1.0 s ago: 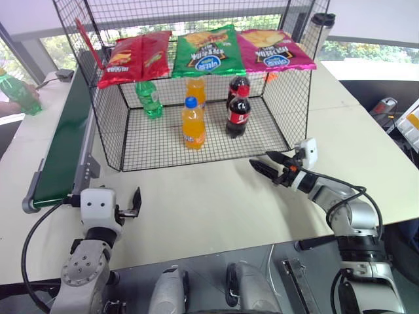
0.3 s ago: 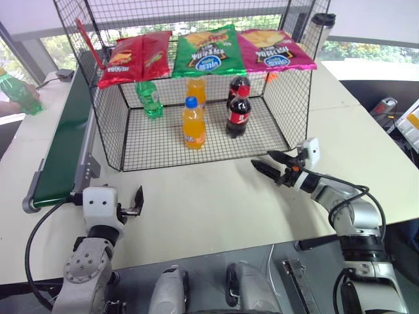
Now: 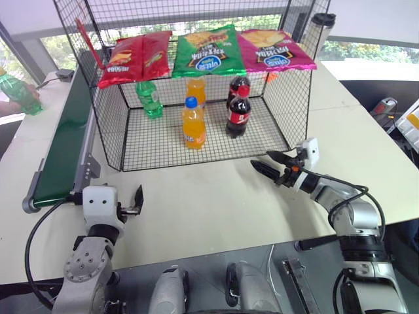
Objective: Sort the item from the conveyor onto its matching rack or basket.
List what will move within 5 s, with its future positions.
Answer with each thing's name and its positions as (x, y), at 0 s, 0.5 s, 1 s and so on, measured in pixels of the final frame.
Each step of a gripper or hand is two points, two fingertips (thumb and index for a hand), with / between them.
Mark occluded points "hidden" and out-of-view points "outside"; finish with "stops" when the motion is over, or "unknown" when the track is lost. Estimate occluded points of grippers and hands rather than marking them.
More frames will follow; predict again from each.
green soda bottle with yellow cap: (20, 92) (9, 69) (74, 43) (73, 53) (64, 68) (58, 87) (45, 114) (35, 145) (31, 163) (32, 171) (74, 161)
left gripper: (105, 184)/(141, 184) (108, 183)/(143, 184) (112, 183)/(147, 184) (109, 180)/(145, 182) (88, 181)/(128, 182) (43, 195)/(89, 193) (31, 191)/(77, 187) (26, 185)/(70, 180) (27, 179)/(68, 174) (29, 174)/(65, 167) (71, 165)/(106, 163)
right gripper: (250, 160)/(266, 152) (249, 161)/(266, 152) (249, 161)/(265, 152) (248, 162)/(264, 153) (245, 161)/(261, 153) (241, 161)/(256, 152) (239, 161)/(254, 152) (239, 163)/(253, 153) (240, 166)/(255, 157) (241, 167)/(256, 158) (236, 172)/(247, 154)
human hand: (22, 109)/(38, 94) (5, 87)/(22, 69) (72, 52)/(77, 35) (60, 58)/(67, 41) (41, 59)/(47, 43) outside outside outside outside outside outside

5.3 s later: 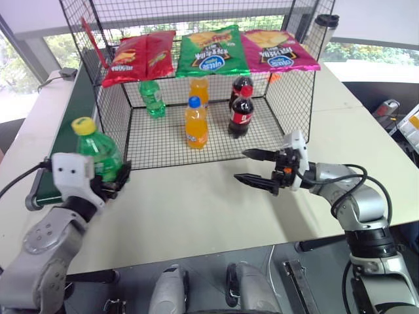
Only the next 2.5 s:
green soda bottle with yellow cap: (100, 154) (135, 140) (155, 130) stops
left gripper: (96, 160)/(130, 161) (126, 147)/(156, 148) (141, 136)/(170, 135) (135, 131)/(170, 130) (128, 148)/(164, 149) (122, 166)/(161, 168)

